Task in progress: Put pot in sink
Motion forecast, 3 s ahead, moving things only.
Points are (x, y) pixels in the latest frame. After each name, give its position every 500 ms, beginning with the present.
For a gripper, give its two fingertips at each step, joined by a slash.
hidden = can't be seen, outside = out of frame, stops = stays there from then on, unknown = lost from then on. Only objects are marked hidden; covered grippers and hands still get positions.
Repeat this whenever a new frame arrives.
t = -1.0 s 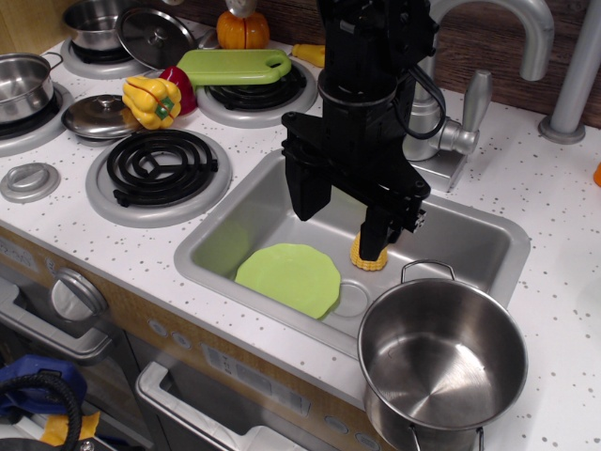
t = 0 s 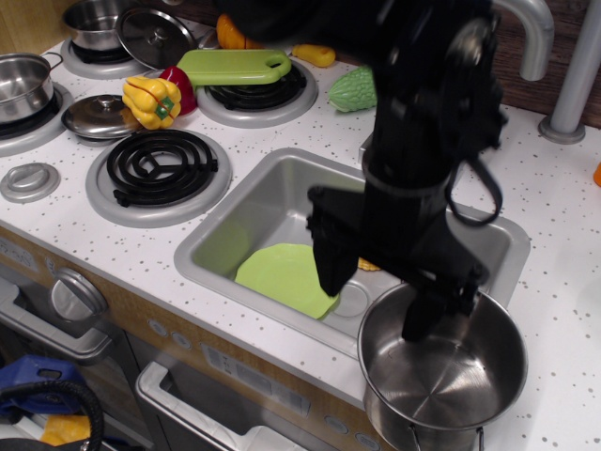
large steel pot: (441, 366) (443, 368) (446, 370) (431, 322) (392, 241) (383, 284) (377, 297)
black gripper: (332, 295)/(412, 340) (345, 326)/(405, 357) (364, 346)/(395, 361) (353, 305)/(367, 313) (327, 221)/(338, 228) (331, 245)/(343, 253) (319, 235)/(363, 265)

